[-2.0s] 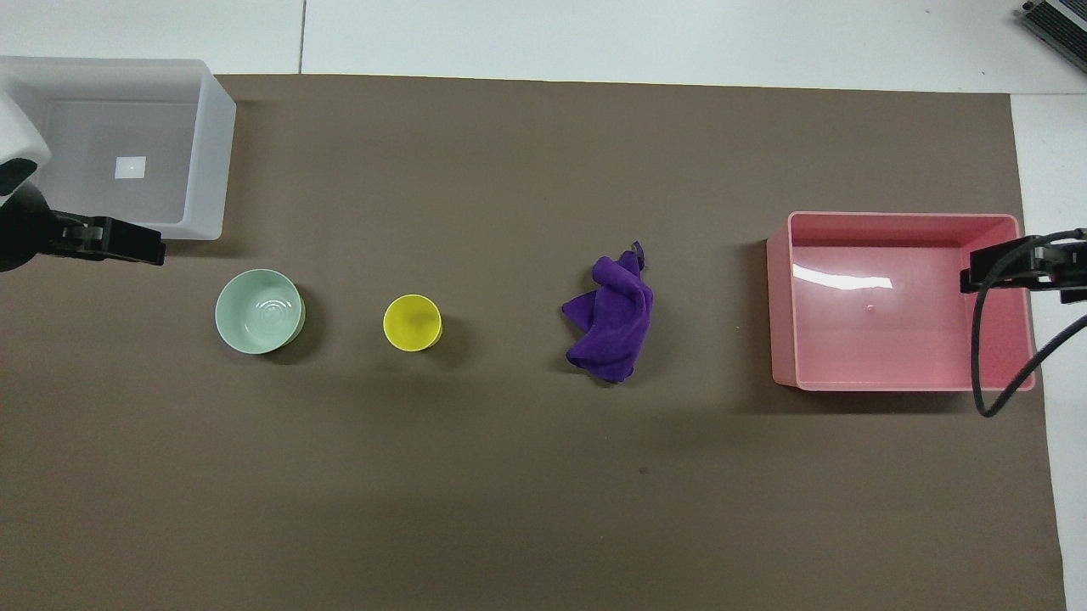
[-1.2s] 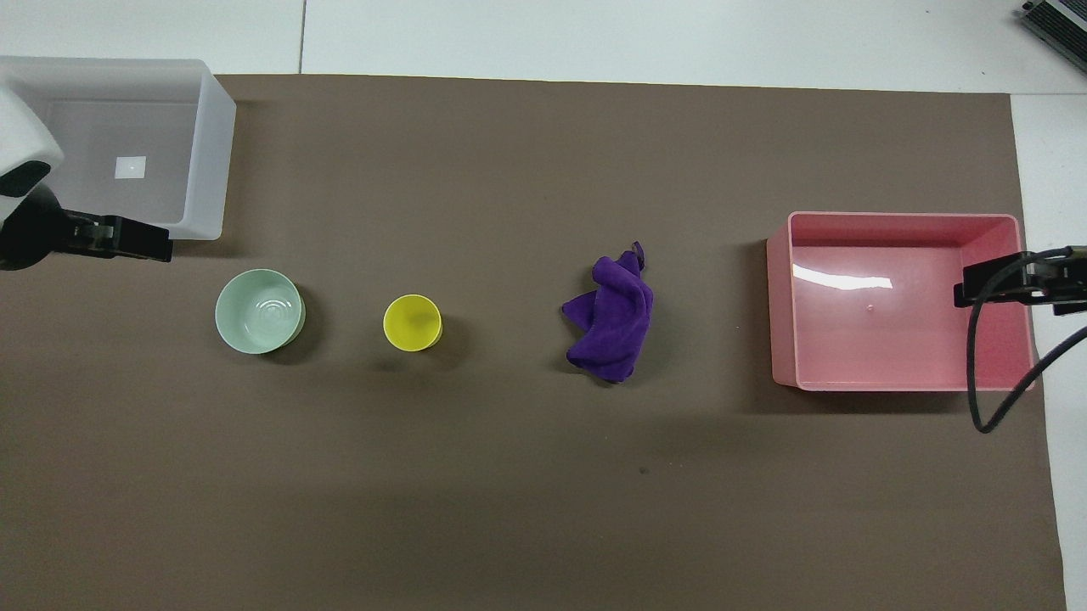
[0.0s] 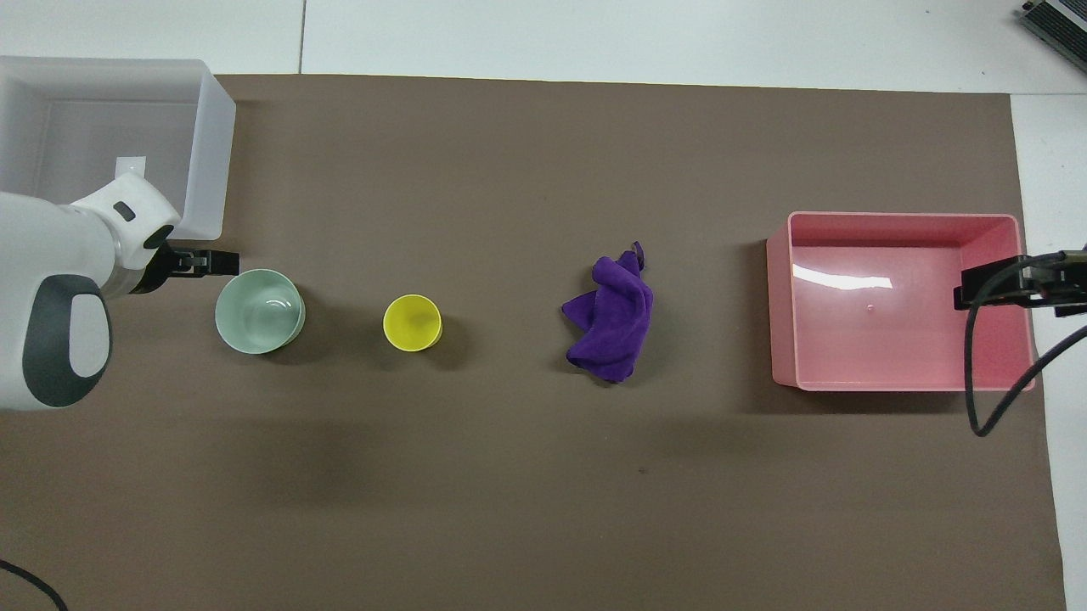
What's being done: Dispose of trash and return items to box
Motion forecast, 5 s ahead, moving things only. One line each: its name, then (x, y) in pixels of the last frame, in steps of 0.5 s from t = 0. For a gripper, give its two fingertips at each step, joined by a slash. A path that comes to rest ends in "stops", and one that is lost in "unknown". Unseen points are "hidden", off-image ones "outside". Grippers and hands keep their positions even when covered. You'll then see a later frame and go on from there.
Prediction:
pale green bowl: (260, 311) (260, 311) (271, 312) (221, 229) (176, 186) (115, 141) (116, 148) (127, 156) (126, 158) hidden (126, 158)
purple cloth: (611, 317) (611, 317) (611, 317) (611, 317) (611, 317) (611, 317) (611, 317) (611, 317) (610, 315) (640, 298) (642, 285)
robot's left gripper: (249, 286)/(186, 285) (258, 308)/(224, 307) (239, 291)/(237, 291) (166, 214)/(165, 214) (97, 148)/(96, 149) (75, 149)/(74, 149) (86, 161)/(85, 161) (97, 155)/(70, 158) (126, 135)/(54, 136) (331, 233)/(261, 231) (410, 314)/(349, 311)
robot's right gripper: (1058, 303)/(962, 297) (1044, 301)/(949, 297) (916, 296)/(831, 298) (824, 292)/(746, 294) (736, 280)/(666, 286) (701, 280)/(634, 288) (662, 291)/(601, 301) (651, 301)/(599, 310) (623, 304)/(618, 305) (644, 269)/(642, 269) (705, 250)/(702, 249)

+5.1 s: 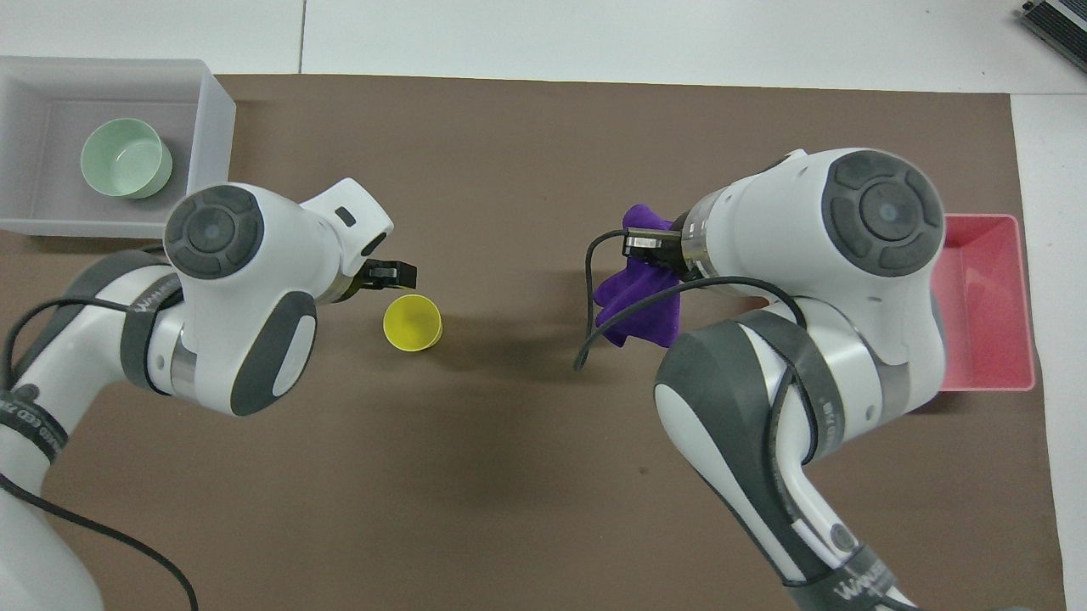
yellow cup: (413, 322) (411, 326) (381, 294) (287, 230) (123, 145) (101, 139) (99, 144) (117, 157) stops
purple cloth: (642, 283) (807, 282) (903, 283) (925, 298) (879, 318) (870, 325) stops
robot's left gripper: (410, 320)/(351, 316) (393, 321)/(388, 321) (354, 285)/(352, 285) (204, 202)/(202, 202) (89, 145)/(87, 146) (71, 142)/(70, 143) (71, 147)/(69, 147) (95, 160)/(93, 161) (109, 155)/(61, 159) (126, 163)/(54, 157) (160, 212)/(80, 201)
robot's right gripper: (718, 249)/(715, 248) (843, 246)/(840, 245) (935, 252)/(932, 251) (950, 289)/(947, 288) (903, 299)/(901, 299) (897, 304)/(875, 301) (932, 294)/(866, 287) (956, 284)/(882, 277) (964, 281)/(881, 269) (1053, 291)/(953, 276) (1063, 296)/(962, 284)

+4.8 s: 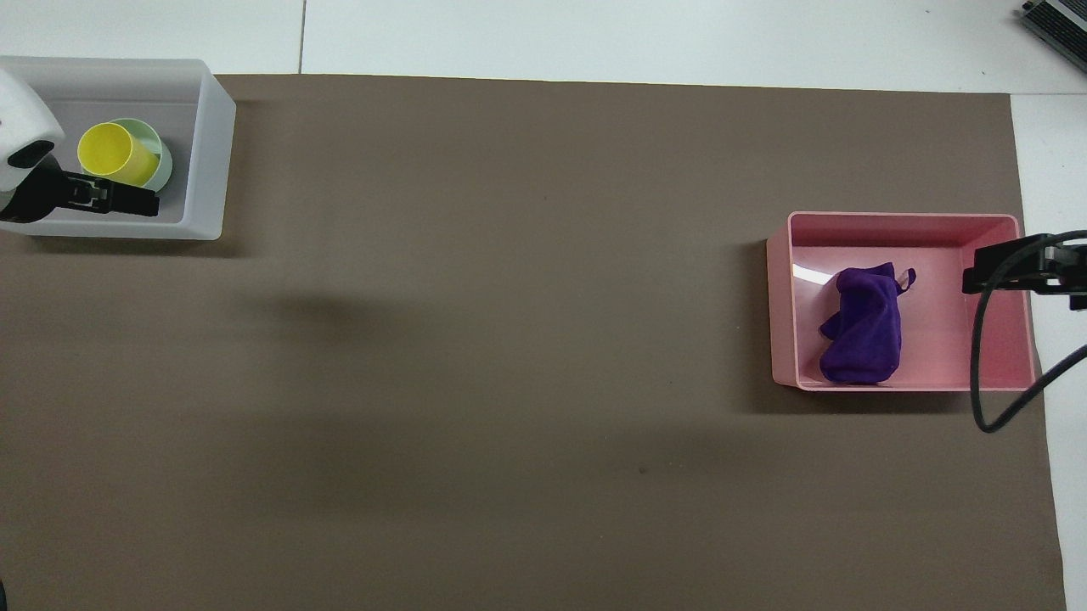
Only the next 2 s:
robot's left gripper: (149, 204)/(72, 194) (178, 223)/(92, 211) (152, 248)/(60, 235) (131, 256)/(36, 242) (98, 263)/outside
robot's right gripper: (1075, 296)/(972, 282) (1058, 298)/(959, 291) (1067, 300)/(966, 293) (1064, 302)/(963, 295) (1061, 310)/(961, 303)

